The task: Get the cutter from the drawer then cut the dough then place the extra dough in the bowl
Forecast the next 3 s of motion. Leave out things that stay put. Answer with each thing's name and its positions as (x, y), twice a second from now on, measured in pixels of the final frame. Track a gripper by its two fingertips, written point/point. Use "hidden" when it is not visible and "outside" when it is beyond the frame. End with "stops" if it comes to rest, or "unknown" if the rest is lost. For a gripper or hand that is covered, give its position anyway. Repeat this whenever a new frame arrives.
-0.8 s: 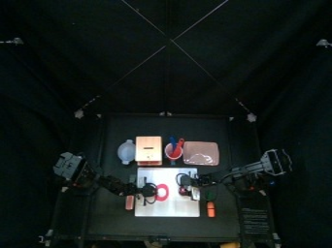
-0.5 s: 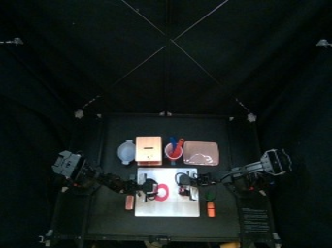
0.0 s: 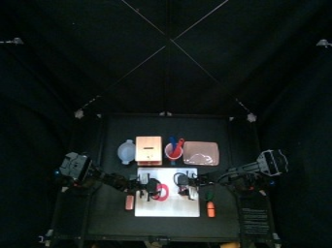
pink dough ring: (161, 192) (161, 194) (159, 185) (143, 160) (130, 149) (126, 150) (126, 151)
robot's left gripper: (159, 181)/(159, 192) (159, 184)/(159, 192) (158, 183)/(157, 189) (139, 151)/(141, 157) (124, 144)/(127, 149) (124, 146)/(127, 152) (126, 143)/(131, 152)
robot's right gripper: (178, 195)/(177, 184) (177, 195)/(176, 184) (177, 195)/(176, 184) (176, 194)/(175, 183) (174, 192)/(173, 181) (171, 189)/(170, 178) (170, 188)/(169, 177)

